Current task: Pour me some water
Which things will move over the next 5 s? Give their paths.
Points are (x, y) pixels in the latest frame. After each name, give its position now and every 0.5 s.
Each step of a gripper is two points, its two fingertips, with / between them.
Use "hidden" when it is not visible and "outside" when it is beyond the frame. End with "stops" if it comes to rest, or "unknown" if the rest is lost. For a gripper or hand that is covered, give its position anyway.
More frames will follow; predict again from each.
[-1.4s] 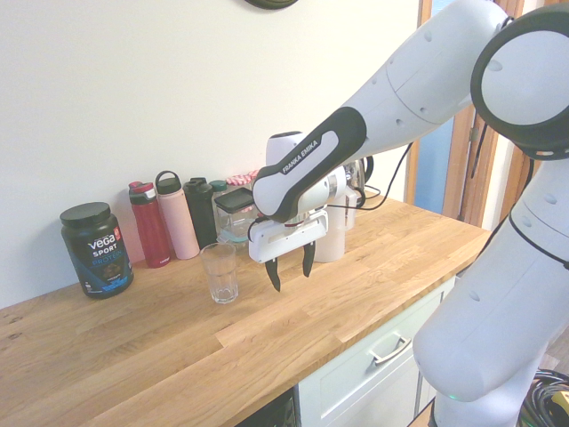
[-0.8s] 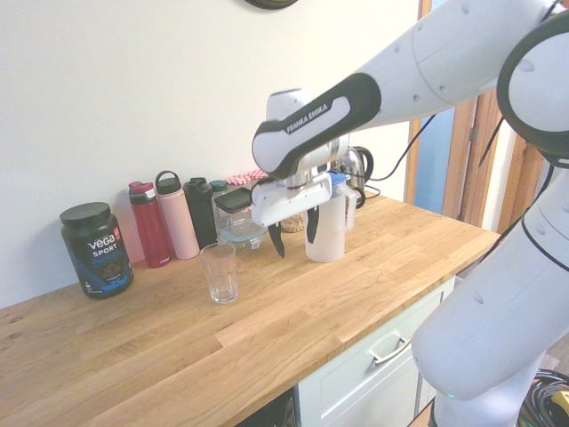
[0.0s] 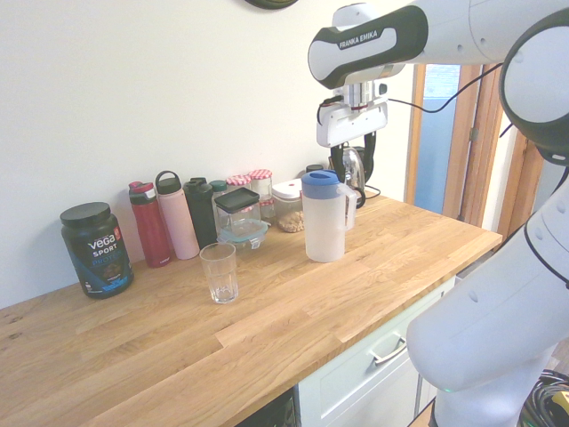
translucent pitcher with blue lid: (326, 216) (326, 216) (326, 216) (326, 216) (326, 217) (325, 208) (324, 197) (299, 194) (277, 208) (265, 231) (272, 236)
white gripper with black fingers: (341, 183)/(367, 173) (335, 196)/(359, 187) (335, 209)/(357, 196) (338, 212)/(357, 197) (343, 211)/(353, 199) (343, 199)/(351, 189) (342, 186)/(350, 177) (321, 179)/(326, 171) (299, 187)/(301, 181) (283, 207)/(284, 200) (280, 212)/(282, 205)

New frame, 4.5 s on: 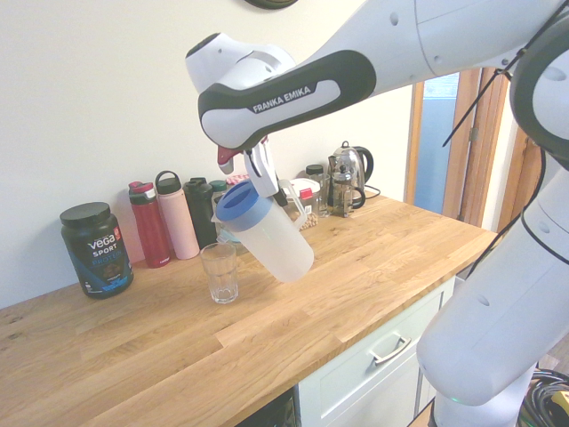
translucent pitcher with blue lid: (265, 230) (271, 236) (275, 234) (272, 231) (270, 227) (269, 223) (297, 207) (314, 198) (316, 204) (326, 211) (328, 214)
white gripper with black fingers: (283, 206)/(284, 199) (280, 212)/(282, 205) (281, 210)/(282, 203) (279, 205)/(280, 198) (276, 200)/(278, 193) (276, 194)/(278, 188) (313, 184)/(316, 178) (336, 181)/(342, 173) (336, 193)/(345, 182) (342, 202)/(350, 191) (343, 205)/(353, 194)

